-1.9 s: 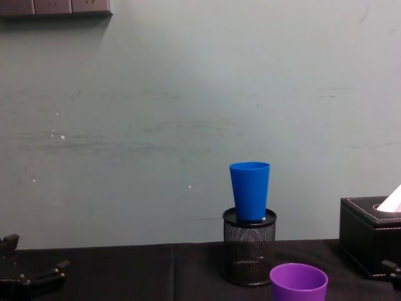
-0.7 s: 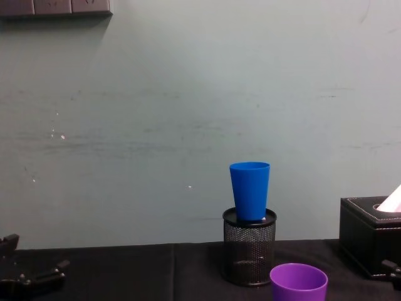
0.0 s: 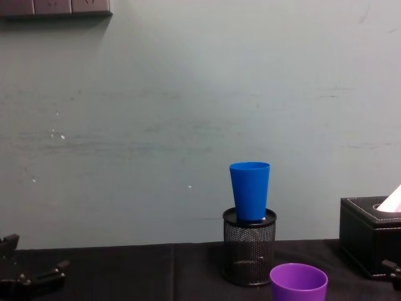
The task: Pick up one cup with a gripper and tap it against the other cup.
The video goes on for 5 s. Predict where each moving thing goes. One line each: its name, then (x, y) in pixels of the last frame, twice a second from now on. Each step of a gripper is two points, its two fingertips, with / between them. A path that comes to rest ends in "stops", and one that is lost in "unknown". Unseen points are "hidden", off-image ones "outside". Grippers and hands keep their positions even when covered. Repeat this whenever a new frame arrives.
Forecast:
purple plastic cup: (298, 300) (298, 300) (298, 300) (298, 300) (298, 300) (298, 297) (298, 277) (302, 236) stops
right gripper: (385, 265)/(400, 245) (385, 265)/(400, 244) (398, 269)/(400, 248) (334, 287)/(360, 265) (280, 300)/(323, 280) (269, 298)/(311, 278) (268, 273)/(310, 254) (270, 230)/(313, 215) stops

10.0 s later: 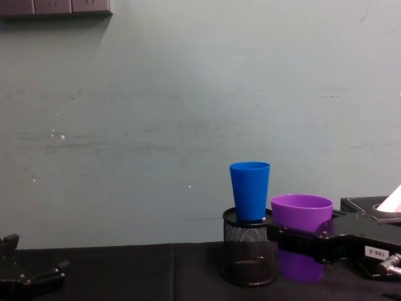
purple plastic cup: (302, 237) (302, 237) (301, 237) (296, 233) (282, 221) (276, 215) (269, 210) (266, 204) stops
right gripper: (269, 232)/(312, 217) (269, 232)/(312, 217) (269, 232)/(312, 217) (265, 228)/(306, 213) (254, 217)/(290, 204) (249, 211)/(283, 199) (244, 205)/(276, 194) (242, 200)/(273, 189) stops

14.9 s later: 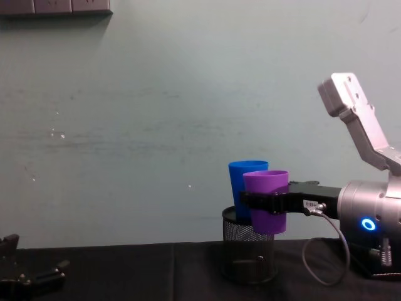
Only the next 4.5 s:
purple plastic cup: (267, 202) (272, 214) (288, 271) (292, 284) (296, 295) (299, 298) stops
right gripper: (242, 198)/(274, 187) (244, 210)/(279, 197) (259, 268)/(298, 250) (263, 284)/(303, 264) (267, 295)/(308, 272) (269, 284)/(313, 261) (276, 273)/(324, 250) (306, 260)/(353, 239) (337, 247)/(383, 227) (355, 239)/(400, 220)

